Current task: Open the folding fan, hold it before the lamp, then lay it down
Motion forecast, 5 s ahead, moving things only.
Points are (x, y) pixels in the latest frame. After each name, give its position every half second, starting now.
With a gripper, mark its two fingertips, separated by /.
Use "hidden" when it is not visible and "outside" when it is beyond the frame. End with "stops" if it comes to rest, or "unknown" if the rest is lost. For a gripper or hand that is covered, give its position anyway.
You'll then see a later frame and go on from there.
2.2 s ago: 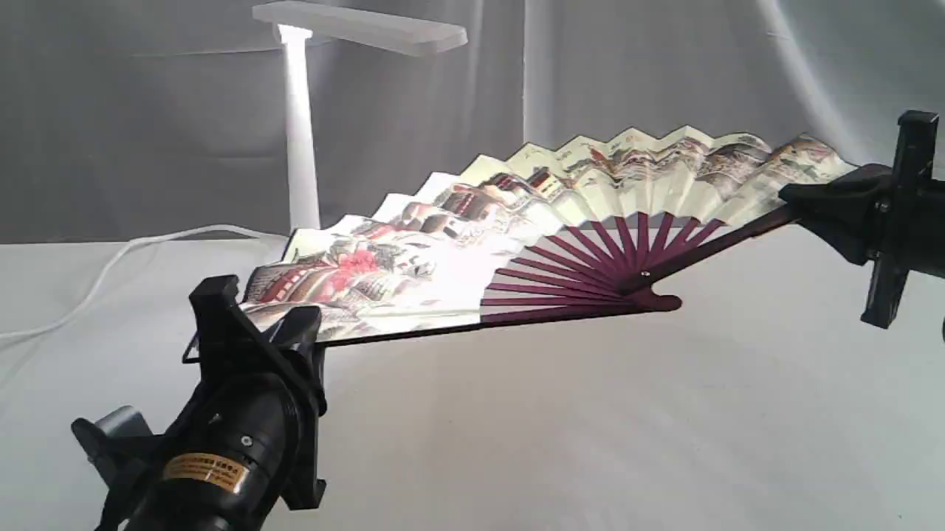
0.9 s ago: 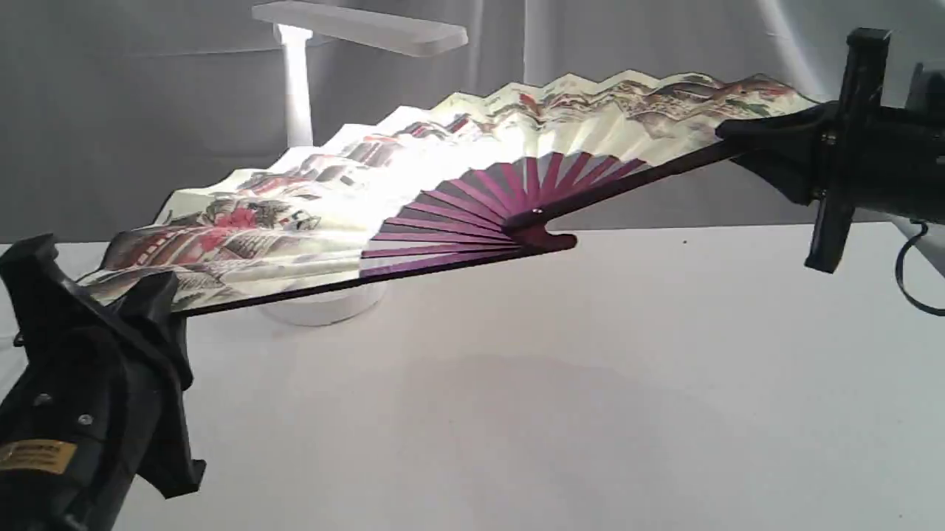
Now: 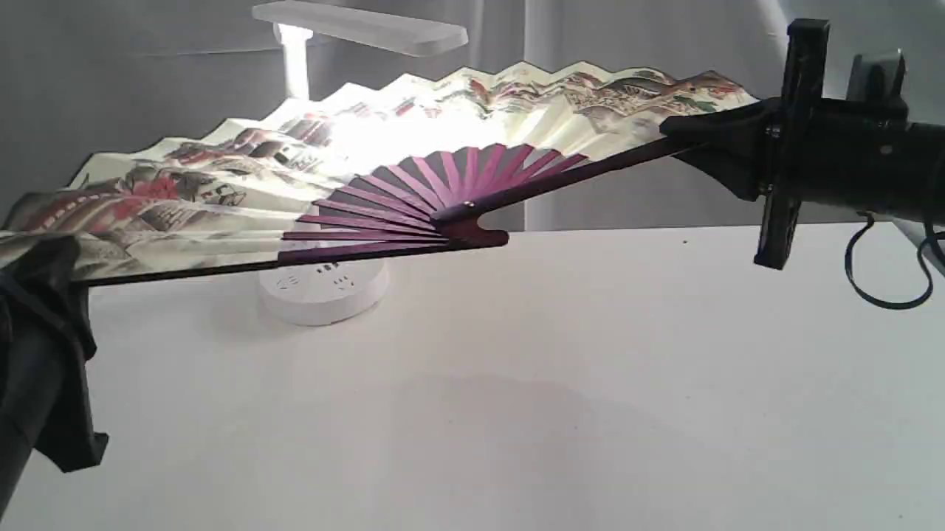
painted folding fan: (375, 173) (363, 140) (358, 143) (354, 145) (354, 146) (354, 146) (354, 146) (354, 146) (354, 147) (358, 160) (375, 212)
robot's left gripper: (56, 258)/(53, 254) (34, 222)/(30, 218) (21, 214)/(18, 209) (22, 234)/(19, 230) (22, 234)/(19, 230) (23, 233)/(20, 228) (23, 232)/(20, 228) (22, 230)/(19, 226) (22, 229)/(19, 225) (30, 235)/(27, 231) (60, 264)/(57, 260)
robot's right gripper: (663, 132)/(663, 141) (659, 88)/(658, 96) (657, 88)/(656, 97) (653, 94)/(653, 102) (653, 96)/(652, 105) (652, 99)/(652, 108) (652, 99)/(651, 108) (651, 101)/(651, 110) (651, 101)/(651, 110) (650, 110)/(650, 119) (656, 151)/(656, 159)

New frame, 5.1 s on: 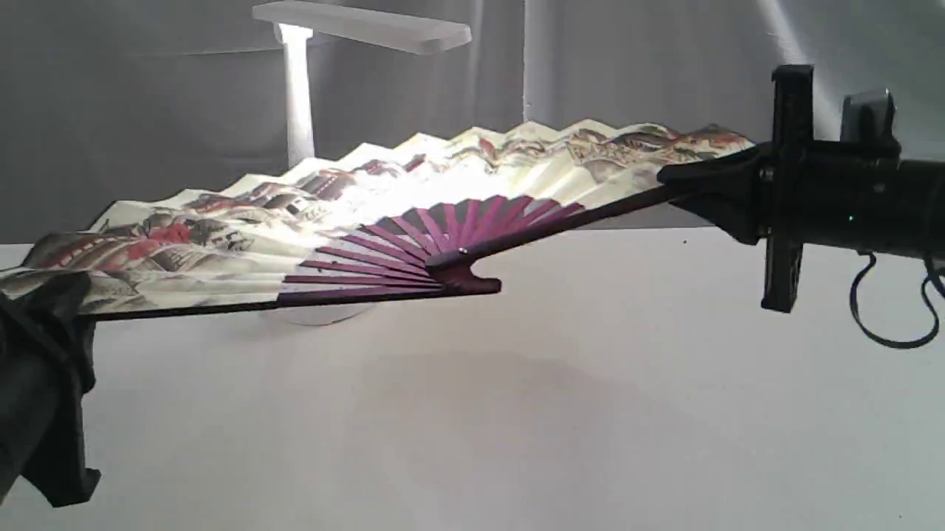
painted folding fan: (378, 223) (402, 284) (455, 319) (500, 342) (512, 375) (523, 393) stops
robot's left gripper: (70, 282)/(67, 278) (135, 356)/(134, 351) (207, 382)/(207, 379) (276, 386)/(276, 383) (296, 395)/(296, 390) (317, 450)/(329, 382) (267, 448)/(317, 376) (201, 402)/(287, 361) (246, 427)/(304, 403) (246, 426)/(246, 426) (58, 422)/(58, 422)
robot's right gripper: (659, 175)/(659, 183) (670, 250)/(672, 258) (717, 283)/(718, 290) (754, 302)/(757, 311) (746, 314)/(775, 376) (734, 324)/(764, 386) (737, 328)/(771, 383) (738, 353)/(773, 400) (724, 383)/(762, 405) (760, 411)/(776, 416) (815, 404)/(828, 405)

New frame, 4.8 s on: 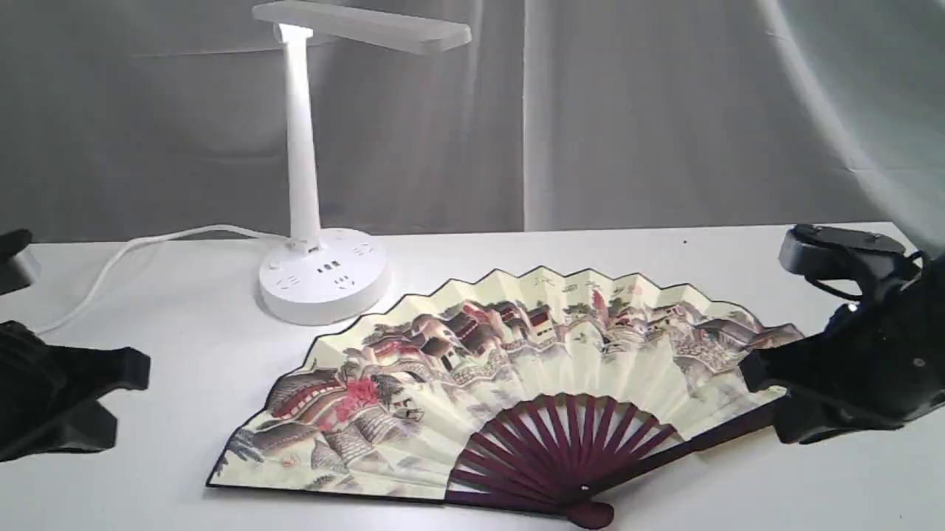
robot's left gripper: (123, 433)/(124, 433) (37, 408)/(38, 408) (34, 421)/(34, 421) (9, 429)/(9, 429) (4, 414)/(5, 414) outside outside outside outside outside outside
robot's right gripper: (775, 435)/(787, 435) (852, 408)/(866, 408) (897, 404)/(899, 404) (925, 408)/(925, 408) (930, 371)/(930, 371) outside outside outside outside outside outside

